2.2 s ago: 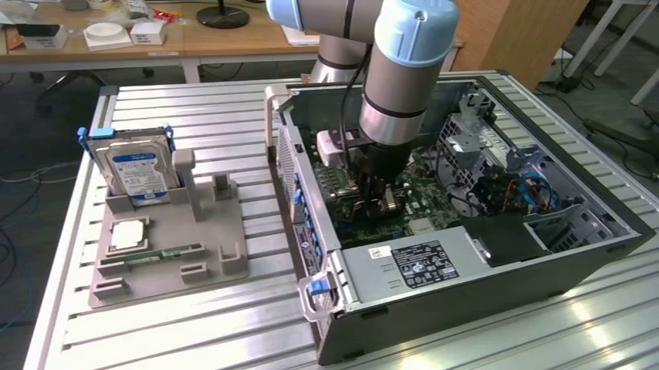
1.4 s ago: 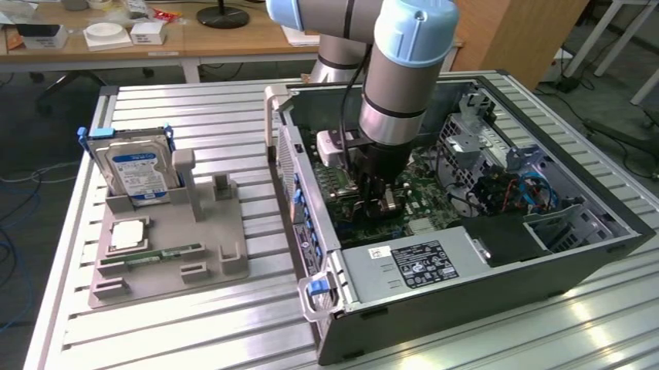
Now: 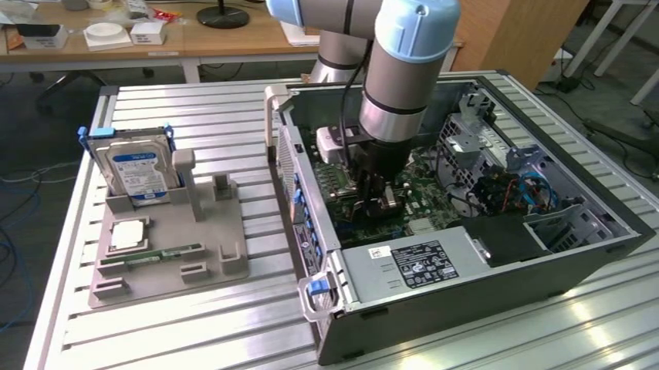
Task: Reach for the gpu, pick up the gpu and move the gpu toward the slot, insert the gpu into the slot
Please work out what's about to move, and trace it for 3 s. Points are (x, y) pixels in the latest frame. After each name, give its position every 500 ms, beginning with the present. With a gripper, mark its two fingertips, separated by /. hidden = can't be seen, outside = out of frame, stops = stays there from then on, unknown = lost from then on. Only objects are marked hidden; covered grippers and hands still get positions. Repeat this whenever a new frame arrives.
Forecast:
gripper: (361, 209)/(366, 221) (362, 204)/(367, 216) (364, 199)/(369, 211) (365, 194)/(371, 206) (366, 191)/(372, 203) (367, 192)/(371, 202) (369, 196)/(369, 197)

